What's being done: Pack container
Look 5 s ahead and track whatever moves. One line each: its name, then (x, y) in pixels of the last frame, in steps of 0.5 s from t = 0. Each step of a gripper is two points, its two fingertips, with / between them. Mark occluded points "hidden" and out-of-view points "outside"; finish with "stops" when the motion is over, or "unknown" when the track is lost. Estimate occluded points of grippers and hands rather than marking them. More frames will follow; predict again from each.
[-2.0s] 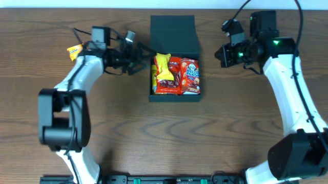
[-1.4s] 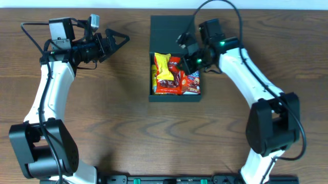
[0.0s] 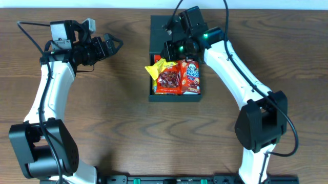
robot's left gripper: (106, 51)/(122, 43) (105, 52)/(121, 43) (105, 53)/(121, 45) (105, 53)/(122, 45) (105, 53)/(121, 45) (105, 55)/(122, 47) (105, 55)/(122, 47) (106, 56)/(122, 47) stops
robot's right gripper: (161, 54)/(162, 54) (156, 54)/(164, 61) (157, 60)/(166, 66) (159, 68)/(159, 68) (158, 71)/(158, 71) (157, 72)/(157, 72) (158, 71)/(158, 71) (155, 62)/(166, 61) (158, 63)/(158, 63) (156, 75)/(156, 75) (155, 72)/(155, 72)

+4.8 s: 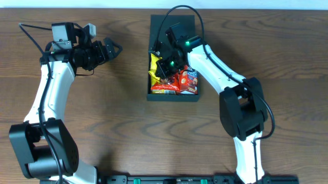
robot's left gripper: (105, 58)/(121, 49) (104, 58)/(121, 49) (102, 58)/(119, 49) (101, 57)/(118, 48) (101, 57)/(118, 48) (101, 57)/(118, 48) (100, 58)/(118, 48) (79, 57)/(101, 49) (65, 58)/(86, 50) (64, 57)/(82, 45) (67, 55)/(86, 45)
robot's right gripper: (156, 75)/(156, 75) (154, 73)/(154, 73) (155, 69)/(155, 69) (192, 56)/(192, 56) (185, 77)/(185, 77) (182, 77)/(182, 77) (184, 77)/(184, 77) (193, 47)/(193, 47) (201, 47)/(201, 47) stops

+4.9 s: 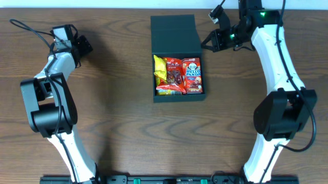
robot's left gripper: (67, 55)/(85, 45) (70, 55)/(89, 45) (75, 56)/(89, 50) (80, 48)/(92, 44) (99, 40)/(109, 38) (147, 48)/(158, 48) (169, 64)/(181, 64) (167, 70)/(180, 69) (166, 68)/(185, 66) (162, 38)/(185, 36) (119, 28)/(138, 20)
robot's right gripper: (202, 46)/(202, 46) (202, 45)/(202, 45) (202, 45)/(202, 45) (202, 45)/(202, 45) (222, 36)/(222, 36) (253, 28)/(253, 28) (257, 27)/(257, 27) (257, 28)/(257, 28) (257, 29)/(257, 29) (255, 32)/(255, 32) (219, 40)/(219, 40)

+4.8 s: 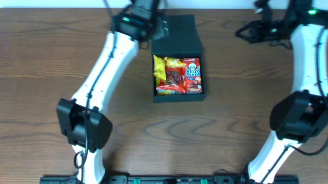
dark green box with hinged lid: (178, 59) (178, 59) (178, 59) (178, 59) (178, 57) (178, 51) (179, 51) (179, 51) (180, 51) (180, 52) (178, 64)
red Hello Panda box: (192, 76) (192, 76) (192, 76) (192, 76) (192, 75) (192, 75) (190, 80) stops
robot's left gripper: (136, 31)/(157, 26) (132, 26)/(135, 25) (142, 32)/(142, 31) (148, 45)/(148, 45) (153, 38)/(153, 38) (155, 33)/(156, 33) (159, 31)/(159, 31) (163, 23)/(163, 23) (169, 21)/(169, 21) (173, 24)/(173, 24) (172, 27)/(172, 27)
robot's right gripper: (232, 35)/(232, 35) (216, 38)/(216, 38) (206, 49)/(206, 49) (200, 49)/(200, 49) (196, 46)/(196, 46) (196, 42)/(196, 42) (196, 35)/(196, 35) (196, 23)/(196, 23) (191, 22)/(191, 22) (188, 24)/(188, 24) (187, 24)/(187, 24)

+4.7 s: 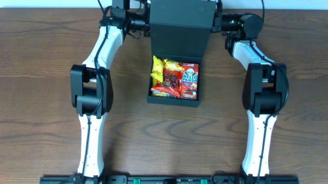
dark green box with hinged lid: (179, 53) (176, 72) (175, 80) stops
robot's left gripper: (173, 25)/(173, 24) (169, 38)/(169, 38) (170, 53)/(171, 53) (163, 68)/(163, 68) (167, 70)/(167, 70) (162, 76)/(162, 76) (163, 69)/(164, 69) (159, 78)/(159, 78) stops
robot's right gripper: (188, 24)/(188, 24) (184, 23)/(184, 23) (197, 25)/(197, 25) (206, 46)/(206, 46) (227, 20)/(227, 20) (236, 14)/(236, 14) (216, 74)/(216, 74) (201, 91)/(201, 91) (194, 89)/(194, 89) (196, 100)/(196, 100) (182, 116)/(182, 116)

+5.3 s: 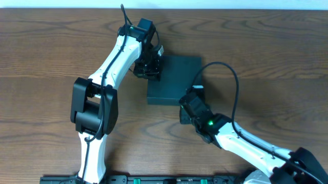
robot's left gripper: (158, 80)/(159, 80) (159, 81)/(159, 81) (140, 66)/(149, 69) (116, 74)/(145, 87) (113, 76)/(143, 89) (44, 132)/(85, 134) (64, 128)/(95, 126) (81, 121)/(107, 120) (86, 124)/(111, 123) stops
robot's right gripper: (188, 108)/(188, 108) (191, 110)/(191, 110) (199, 113)/(226, 105) (208, 126)/(235, 117) (210, 130)/(237, 122) stops

